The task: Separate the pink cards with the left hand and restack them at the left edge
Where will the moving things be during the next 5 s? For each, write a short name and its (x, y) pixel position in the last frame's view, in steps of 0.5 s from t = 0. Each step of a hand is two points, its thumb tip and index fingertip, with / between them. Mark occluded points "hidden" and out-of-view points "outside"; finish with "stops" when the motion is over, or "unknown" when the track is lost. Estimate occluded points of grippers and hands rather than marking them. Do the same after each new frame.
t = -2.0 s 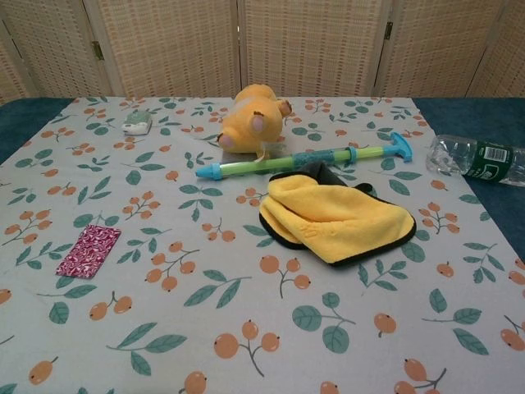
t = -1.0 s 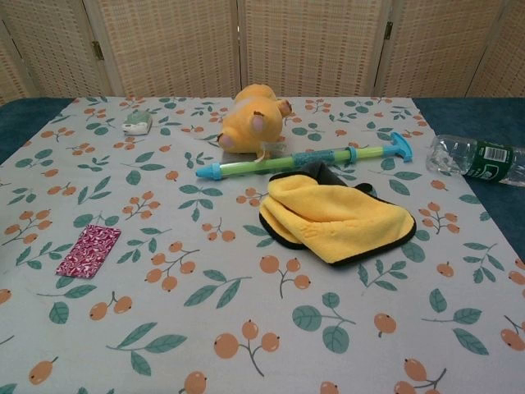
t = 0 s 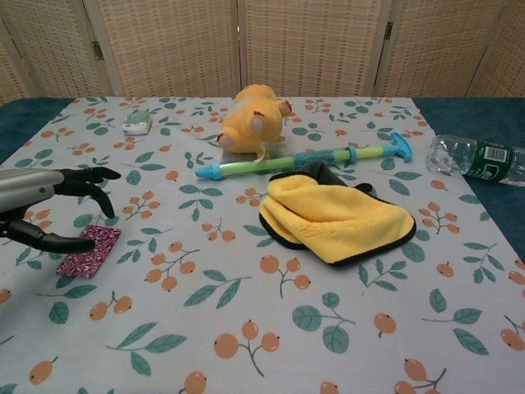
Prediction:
pink patterned card: (89, 251) (89, 251) (89, 251) (51, 249) (43, 249) (43, 249) (40, 249) (22, 250) (18, 250) (7, 247) (3, 237)
pink patterned card: hidden hidden hidden (66, 250) (66, 250) (66, 250) (63, 250) (45, 251) (40, 251) (30, 252) (28, 252)
left robot hand: (93, 245)/(112, 216) (96, 273)/(110, 245) (94, 282)/(104, 254) (48, 273)/(56, 249) (48, 265)/(57, 239) (70, 272)/(78, 246) (74, 276)/(80, 250) (55, 272)/(60, 247) (42, 273)/(48, 249) (19, 272)/(24, 250) outside

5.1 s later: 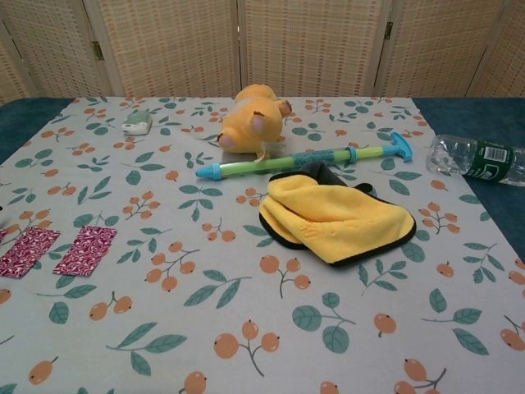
pink patterned card: (85, 250) (85, 250) (85, 250) (85, 250) (85, 250) (81, 246) (60, 238) (3, 231) hidden (2, 234) (2, 235)
left robot hand: outside (10, 259)/(20, 226) (44, 268)/(72, 218) (64, 275)/(95, 221) (69, 278)/(99, 225) (64, 273)/(91, 222) (54, 264)/(80, 217) outside outside outside outside

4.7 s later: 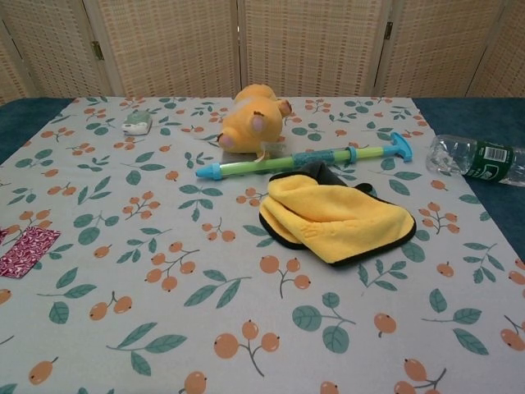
pink patterned card: (28, 252) (28, 252) (28, 252) (28, 252) (28, 252) (28, 252) (28, 252) (20, 240) hidden (2, 232) (3, 235)
left robot hand: outside outside (0, 277)/(46, 214) (0, 282)/(47, 219) (3, 283)/(48, 226) (4, 283)/(49, 229) (8, 279)/(47, 229) (3, 265)/(33, 217) outside outside outside

